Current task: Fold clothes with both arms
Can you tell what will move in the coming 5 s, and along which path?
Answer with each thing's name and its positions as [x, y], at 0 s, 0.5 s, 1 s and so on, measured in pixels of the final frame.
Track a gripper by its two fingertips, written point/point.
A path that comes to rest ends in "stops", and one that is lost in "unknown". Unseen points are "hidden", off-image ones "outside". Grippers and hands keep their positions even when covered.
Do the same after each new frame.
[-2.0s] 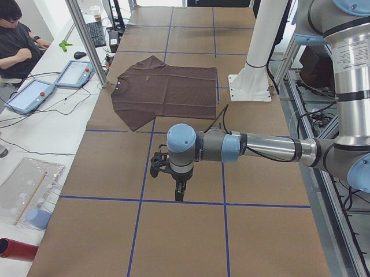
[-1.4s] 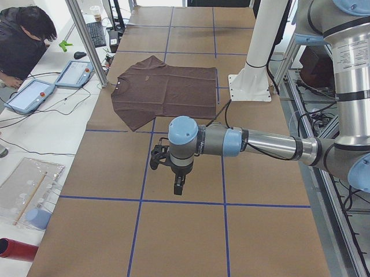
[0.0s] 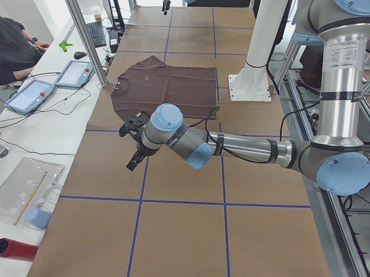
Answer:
robot's right gripper: [165, 15]/[163, 12] [156, 46]/[156, 42] [153, 57]/[154, 53] [153, 57]/[153, 53] [153, 58]/[153, 54] [153, 58]/[153, 54] [152, 58]/[153, 55] [151, 57]/[151, 57] [147, 61]/[147, 61] [146, 68]/[146, 68] [145, 70]/[146, 67]

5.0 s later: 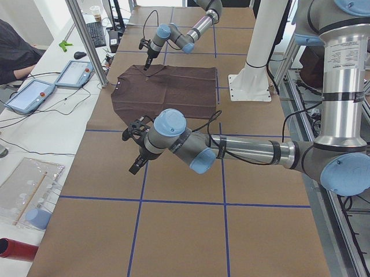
robot's left gripper: [133, 170]/[147, 154] [129, 164]/[143, 150] [130, 148]/[141, 133] [131, 136]/[134, 122] [131, 135]/[133, 125] [133, 133]/[135, 125] [132, 132]/[135, 125] [132, 133]/[135, 125] [133, 133]/[135, 126] [133, 132]/[136, 126] [134, 129]/[134, 129]
robot's right gripper: [145, 70]/[146, 66] [142, 59]/[144, 52] [147, 36]/[146, 30] [151, 26]/[150, 21] stops

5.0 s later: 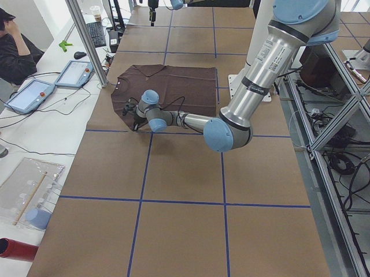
robot's left gripper: [134, 128]/[134, 128] [133, 122]/[133, 122] [133, 109]/[133, 109] [138, 101]/[138, 101] [141, 99]/[141, 99] [142, 99]/[144, 92] [152, 99]/[155, 88] [180, 101]/[182, 89] [210, 108]/[207, 99] [216, 114]/[214, 109] [216, 118]/[214, 113]
robot's right gripper: [152, 26]/[151, 21] [152, 26]/[151, 21] [152, 26]/[151, 21] [152, 26]/[151, 21] [152, 27]/[151, 21] [154, 29]/[153, 24] [170, 43]/[169, 38] [197, 53]/[198, 48] [211, 55]/[213, 52] stops

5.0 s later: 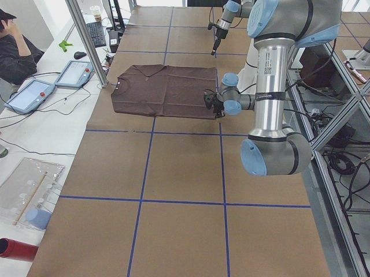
robot's right gripper: [212, 55]/[213, 52] [212, 55]/[213, 52] [212, 55]/[213, 52] [211, 55]/[213, 53] [211, 55]/[213, 53] [211, 55]/[213, 52] [211, 55]/[213, 52] [211, 57]/[213, 54] [213, 64]/[215, 60] [214, 67]/[217, 63] [213, 69]/[216, 65]

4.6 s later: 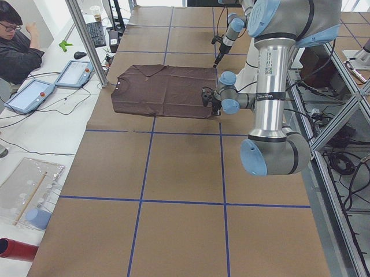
dark brown T-shirt: [165, 91] [165, 91] [166, 90] [168, 89] [170, 88] [174, 87] [181, 88] [178, 89] [174, 90] [171, 92] [170, 92]
robot's left gripper: [212, 114]/[212, 114] [212, 114]/[212, 114] [212, 114]/[212, 114] [213, 113]/[212, 113] [215, 106]/[215, 106] [230, 80]/[230, 80] [223, 78]/[223, 78] [199, 82]/[199, 82] [176, 89]/[176, 89] [156, 102]/[156, 102] [148, 112]/[148, 112]
robot's right gripper: [214, 67]/[217, 63] [213, 70]/[216, 65] [213, 70]/[215, 67] [213, 69]/[214, 69] [212, 62]/[213, 62] [219, 40]/[219, 40] [214, 38]/[214, 38] [192, 37]/[193, 37] [174, 44]/[174, 44] [164, 55]/[164, 55] [158, 61]/[159, 61]

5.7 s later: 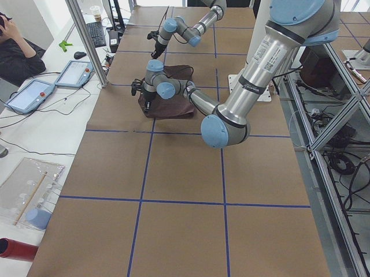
dark brown T-shirt: [168, 92] [167, 92] [167, 92] [167, 92] [167, 92] [167, 92] [166, 95] [164, 98] [161, 102] [154, 108] [147, 113]
robot's left gripper: [146, 112]/[146, 112] [147, 115]/[147, 114] [151, 114]/[154, 105] [176, 115]/[176, 104] [187, 115]/[186, 110] [190, 115]/[189, 110] [189, 113]/[189, 113] [184, 118]/[184, 118] [153, 133]/[153, 133] [119, 137]/[119, 137] [107, 139]/[110, 134]
robot's right gripper: [154, 61]/[154, 61] [153, 63]/[154, 62] [151, 61]/[155, 56] stops

